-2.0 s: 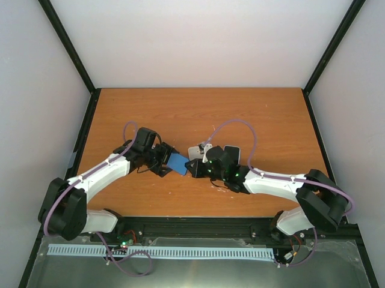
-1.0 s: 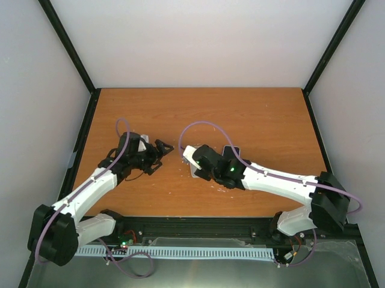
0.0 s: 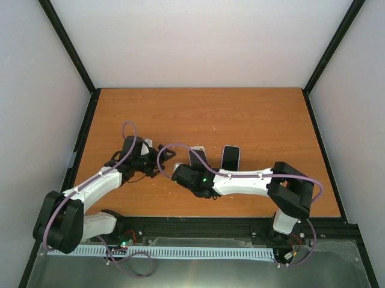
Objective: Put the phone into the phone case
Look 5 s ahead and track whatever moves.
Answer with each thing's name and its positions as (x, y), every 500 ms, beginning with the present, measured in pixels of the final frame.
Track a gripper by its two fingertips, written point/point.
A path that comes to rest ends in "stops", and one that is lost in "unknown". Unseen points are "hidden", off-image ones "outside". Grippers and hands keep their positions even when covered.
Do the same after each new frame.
blue phone with black screen: (199, 164) (198, 163) (197, 164) (196, 164) (193, 164) (192, 164) (194, 161) (195, 159) (193, 159) stops
robot's left gripper: (164, 166)/(174, 153) (165, 170)/(175, 159) (168, 170)/(175, 162) (173, 170)/(181, 163) (174, 172)/(182, 166) (179, 173)/(184, 169) (184, 168)/(185, 167) (185, 165)/(186, 164) (178, 166)/(184, 163) (181, 161)/(184, 159) (184, 163)/(186, 161)
robot's right gripper: (198, 169)/(198, 165) (195, 179)/(198, 169) (202, 157)/(213, 150) (201, 166)/(211, 164) (194, 172)/(202, 171) (196, 171)/(204, 171) (198, 167)/(205, 168) (198, 166)/(205, 167) (200, 163)/(207, 165) (198, 161)/(206, 165) (193, 158)/(200, 162)

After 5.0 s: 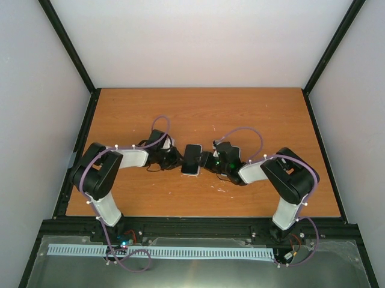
blue phone with black screen: (191, 159) (188, 159) (188, 161) (188, 164) (186, 158) (187, 162) (186, 164) (185, 163) (185, 161) (186, 149) (185, 149)
pale pink phone case: (192, 160) (189, 160) (188, 161) (189, 164) (187, 159) (187, 162) (186, 164) (185, 163) (185, 161) (186, 149) (185, 149)
robot's left gripper: (183, 163)/(186, 162) (181, 166)/(185, 163) (181, 169)/(186, 165) (176, 167)/(185, 159) (168, 152)/(175, 148) (171, 149)/(173, 149) (172, 150)/(173, 149) (172, 150)/(173, 149) (173, 150)/(174, 148) (174, 162)/(176, 158) (176, 158)/(177, 157)
robot's right gripper: (193, 158)/(199, 161) (190, 157)/(194, 160) (191, 164)/(193, 165) (192, 166)/(193, 167) (192, 162)/(193, 162) (194, 165)/(194, 165) (194, 167)/(194, 167) (192, 166)/(192, 167) (192, 165)/(192, 166) (191, 154)/(191, 154) (191, 153)/(191, 154)

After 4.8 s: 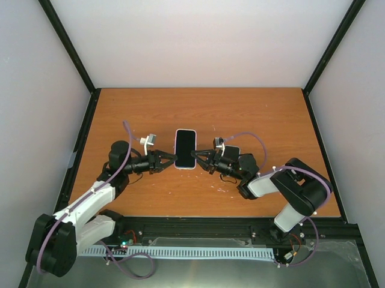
blue phone with black screen: (185, 149) (185, 149) (186, 150) (185, 151) (185, 153) (187, 158) (186, 157) (186, 157) (189, 158) (196, 155) (195, 160)
pale pink phone case: (185, 149) (185, 149) (186, 150) (185, 151) (185, 153) (187, 158) (186, 157) (186, 157) (189, 158) (196, 155) (195, 160)
robot's left gripper: (176, 160)/(177, 158) (176, 159)/(176, 159) (176, 158)/(176, 158) (175, 161)/(176, 161) (175, 162)/(176, 161) (177, 167)/(177, 166) (175, 165)/(176, 165) (175, 165)/(176, 164) (182, 166)/(183, 165) (188, 162)/(189, 161) (183, 164)/(192, 159)
robot's right gripper: (191, 153)/(191, 154) (190, 154)/(190, 158) (189, 164)/(189, 164) (190, 166)/(191, 167) (192, 163)/(196, 166) (196, 148)/(199, 150) (199, 147)/(199, 147) (198, 150)/(208, 154) (211, 154)/(227, 157) (217, 156)/(235, 158) (218, 157)/(236, 160)

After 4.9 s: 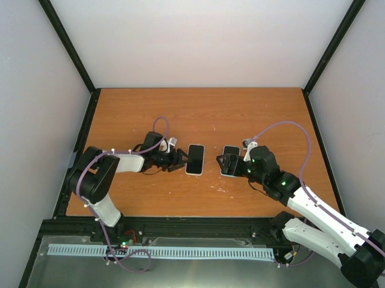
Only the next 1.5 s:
robot's left gripper: (184, 165)/(192, 160) (170, 154)/(184, 148) (148, 140)/(164, 138) (145, 144)/(161, 142)
robot's right gripper: (218, 157)/(236, 160) (221, 151)/(240, 154) (225, 148)/(244, 148) (230, 147)/(248, 147)

